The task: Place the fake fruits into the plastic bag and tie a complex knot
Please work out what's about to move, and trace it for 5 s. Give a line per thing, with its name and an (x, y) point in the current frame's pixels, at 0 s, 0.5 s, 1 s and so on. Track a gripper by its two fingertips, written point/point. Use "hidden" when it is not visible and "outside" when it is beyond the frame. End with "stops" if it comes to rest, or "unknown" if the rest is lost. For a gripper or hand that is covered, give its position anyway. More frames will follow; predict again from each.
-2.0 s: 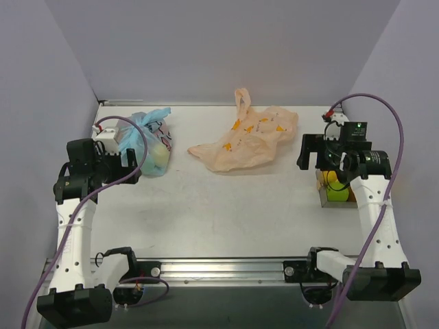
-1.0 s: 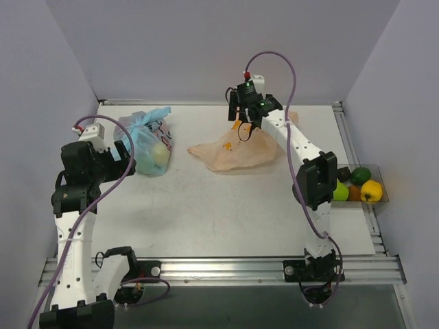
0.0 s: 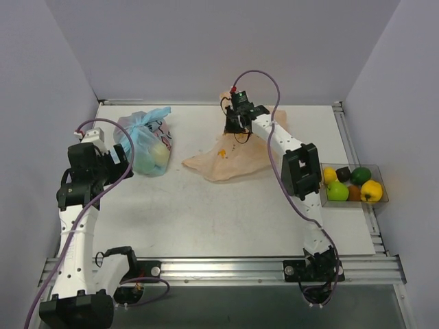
peach plastic bag: (240, 148) (205, 135) (204, 141) (204, 146) (210, 142) (219, 155) (213, 166) (196, 169) (199, 171) (207, 173) (215, 177)
robot's left gripper: (106, 175)/(131, 167) (126, 154)/(147, 152) (162, 145)/(177, 147) (177, 150)/(194, 152) (190, 150)/(190, 150) (185, 144)/(185, 144) (192, 144)/(192, 144) (184, 144)/(184, 144) (205, 153)/(205, 153) (212, 152)/(212, 152) (213, 152)/(213, 152)
robot's right gripper: (224, 132)/(224, 132) (217, 115)/(217, 115) (219, 146)/(219, 146) (222, 148)/(222, 148) (236, 142)/(236, 142) (260, 168)/(260, 168) (264, 177)/(280, 171) (255, 162)/(271, 160) (309, 166)/(331, 165) (336, 191)/(358, 191) (334, 191)/(353, 193)

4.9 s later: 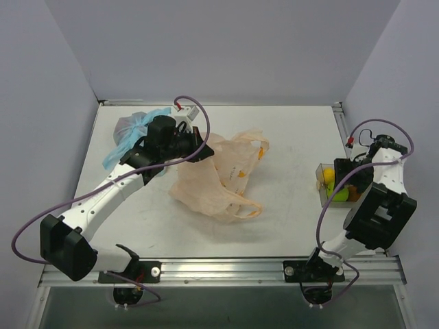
peach plastic bag: (215, 177) (213, 175) (212, 176) (213, 177) (230, 172) stops
green apple: (337, 192) (337, 192) (340, 189) (313, 154) (253, 152) hidden (225, 173) stops
brown kiwi: (354, 194) hidden (354, 194) (354, 193) hidden hidden hidden (354, 193) (354, 193) (351, 192) (340, 193)
robot's left gripper: (213, 152)/(213, 152) (213, 152)/(213, 152) (213, 152)/(213, 152) (215, 153)/(215, 153) (220, 145)/(220, 145) (214, 146)/(214, 146) (212, 153)/(212, 153) (211, 159)/(211, 159) stops
robot's right gripper: (334, 191)/(354, 192) (328, 194)/(347, 197) (332, 190)/(347, 193) (305, 158)/(319, 159) (240, 161)/(252, 156) (224, 173)/(241, 164) (264, 162)/(283, 152) (337, 177)/(349, 177) (330, 177)/(341, 177) (323, 177)/(335, 174) (322, 178)/(333, 176)

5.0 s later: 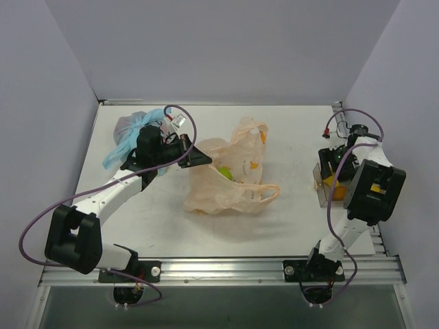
green apple: (224, 175) (224, 175) (219, 174) (214, 172) stops
yellow pear: (330, 179) (303, 151) (247, 166) hidden hidden (219, 174) stops
robot's right gripper: (322, 178)/(333, 176) (318, 150)/(329, 147) (233, 158)/(244, 151) (265, 151)/(283, 145) (333, 168)/(350, 169) (338, 166)/(353, 166) (327, 171)/(341, 171) (331, 174)/(337, 174) (337, 161)/(351, 160) (333, 178)/(346, 178) (332, 181)/(343, 181)

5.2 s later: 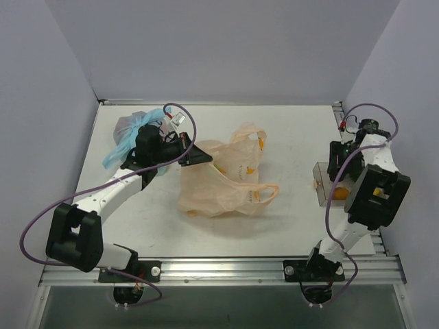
peach plastic bag: (224, 177) (224, 177) (223, 177) (222, 178) (222, 178) (222, 178) (222, 178) (222, 178) (218, 181) stops
dark purple fruit: (336, 175) (279, 167) (227, 176) hidden hidden hidden hidden hidden hidden hidden hidden
brown kiwi: (340, 194) hidden hidden (340, 195) (340, 195) (340, 195) (340, 191) (294, 153) hidden hidden hidden
robot's right gripper: (328, 172)/(339, 173) (263, 136)/(272, 135) (231, 159)/(248, 155) (313, 175)/(335, 173) (338, 187)/(358, 188) (329, 193)/(347, 195) (327, 196)/(342, 198) (286, 145)/(301, 143) (218, 173)/(233, 165) (259, 155)/(278, 149) (343, 181)/(367, 182)

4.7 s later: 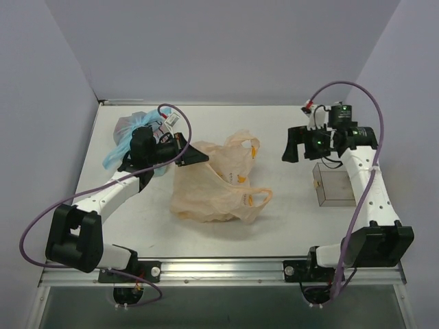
yellow bell pepper: hidden (364, 190) (364, 190) (362, 189) (361, 189) (361, 189) (322, 164) (261, 163) (228, 178) (222, 185) (222, 189)
robot's right gripper: (282, 159)/(302, 155) (352, 185)/(376, 188) (354, 188)/(378, 190) (351, 188)/(374, 195) (348, 189)/(371, 198) (346, 193)/(366, 199) (330, 172)/(351, 176) (242, 162)/(258, 154) (215, 185)/(230, 174) (218, 183)/(234, 170) (308, 160)/(331, 158)

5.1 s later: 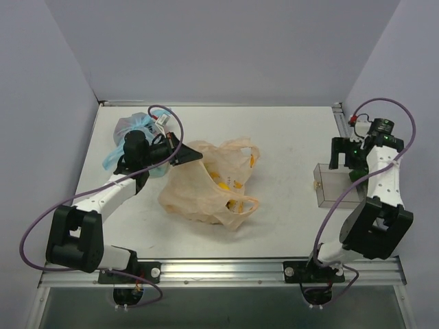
dark green avocado: (361, 176) (361, 176) (360, 176) (359, 176) (352, 178) (265, 170) (231, 172) (212, 178) stops
robot's left gripper: (202, 154)/(202, 154) (202, 155)/(202, 155) (202, 156)/(202, 156) (202, 156)/(202, 156) (202, 156)/(202, 156) (202, 155)/(202, 155) (202, 153)/(202, 153) (201, 151)/(201, 151) (201, 152)/(201, 152) (201, 152)/(201, 152) (179, 123)/(189, 131)
robot's right gripper: (329, 166)/(352, 168) (351, 170)/(374, 168) (349, 173)/(370, 171) (348, 177)/(364, 175) (342, 176)/(359, 175) (254, 166)/(267, 158) (209, 188)/(224, 174) (248, 151)/(266, 141) (250, 150)/(258, 146) (250, 152)/(250, 152) (255, 152)/(255, 152)

